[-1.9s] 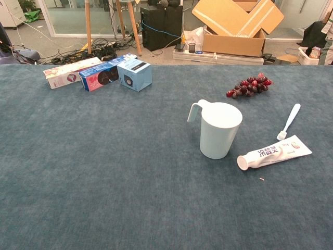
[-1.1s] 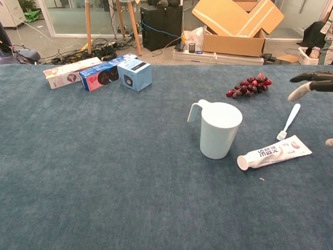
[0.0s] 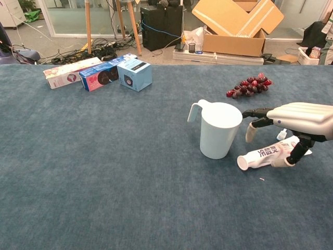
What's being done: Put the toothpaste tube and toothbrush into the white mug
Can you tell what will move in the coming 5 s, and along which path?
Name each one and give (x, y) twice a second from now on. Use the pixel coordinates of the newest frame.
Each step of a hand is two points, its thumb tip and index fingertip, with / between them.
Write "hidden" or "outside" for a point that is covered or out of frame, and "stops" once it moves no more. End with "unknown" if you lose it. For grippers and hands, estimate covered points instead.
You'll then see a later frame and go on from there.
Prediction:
toothpaste tube: (274, 154) (274, 154) (278, 155) (286, 132) (289, 95) (281, 46) (256, 46) (243, 63) (236, 80) (232, 95) (225, 112)
five-fingered robot hand: (272, 164)/(248, 142) (267, 166)/(254, 152) (266, 164)/(261, 152) (282, 134)/(276, 121) (303, 88)/(292, 80) (307, 23)/(295, 25) (271, 31)/(260, 27) (251, 55)/(242, 47) (241, 72)/(234, 63) (236, 86)/(229, 79) (227, 105)/(221, 99)

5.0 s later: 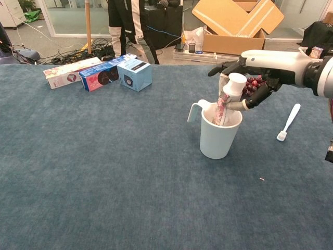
five-fingered robot hand: (227, 105)/(221, 99) (221, 110)/(216, 103) (222, 112)/(216, 104) (224, 112)/(216, 103) (226, 113)/(211, 101) (229, 110)/(208, 83) (236, 103)/(211, 64) (263, 89)/(235, 44) (299, 81)/(272, 33) (307, 98)/(283, 54) (304, 117)/(282, 86)

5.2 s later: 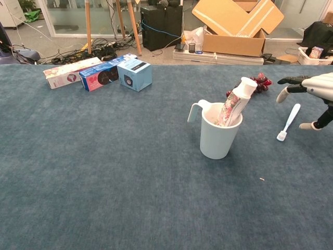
five-fingered robot hand: (300, 126)/(278, 102) (293, 140)/(263, 97) (283, 140)/(256, 97) (273, 138)/(248, 95) (266, 134)/(245, 90) (280, 132)/(253, 89) (275, 136)/(248, 93) (264, 130)/(245, 89) (295, 116)/(269, 81) (303, 124)/(289, 108) (293, 124)/(283, 114)

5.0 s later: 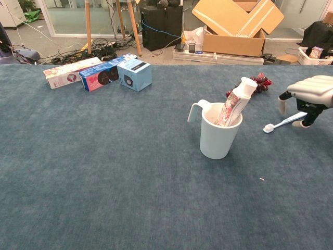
light blue toothbrush: (288, 121) (288, 121) (288, 121) (290, 122) (291, 121) (295, 113) (294, 87) (288, 55) (278, 33) (266, 21) (250, 29)
five-fingered robot hand: (293, 124)/(283, 114) (288, 126)/(283, 118) (288, 126)/(285, 120) (287, 126)/(286, 120) (288, 125)/(288, 119) (291, 117)/(292, 111) (291, 91)/(292, 84) (286, 61)/(286, 54) (276, 39)/(274, 32) (266, 21)/(262, 15) (250, 30)/(246, 24)

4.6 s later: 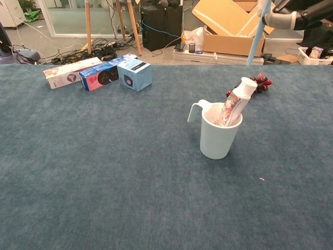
light blue toothbrush: (263, 19) (246, 31) (235, 46) (231, 61) (229, 64) (231, 58) (232, 58) (232, 54) (230, 52) (229, 61) (231, 72)
five-fingered robot hand: (264, 19)/(260, 12) (247, 33)/(242, 27) (234, 51)/(229, 46) (229, 70)/(224, 64) (227, 72)/(222, 66) (230, 68)/(225, 62) (231, 67)/(226, 62) (230, 63)/(225, 59) (228, 61)/(223, 59) (228, 70)/(223, 66) (229, 80)/(225, 76)

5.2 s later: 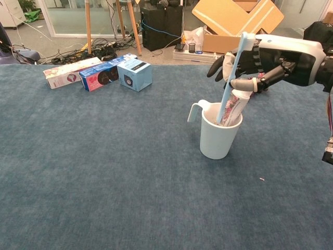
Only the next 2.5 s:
light blue toothbrush: (232, 76) (226, 123) stops
five-fingered robot hand: (231, 83)/(226, 80) (234, 81)/(220, 72) (252, 69)/(235, 54) outside outside outside

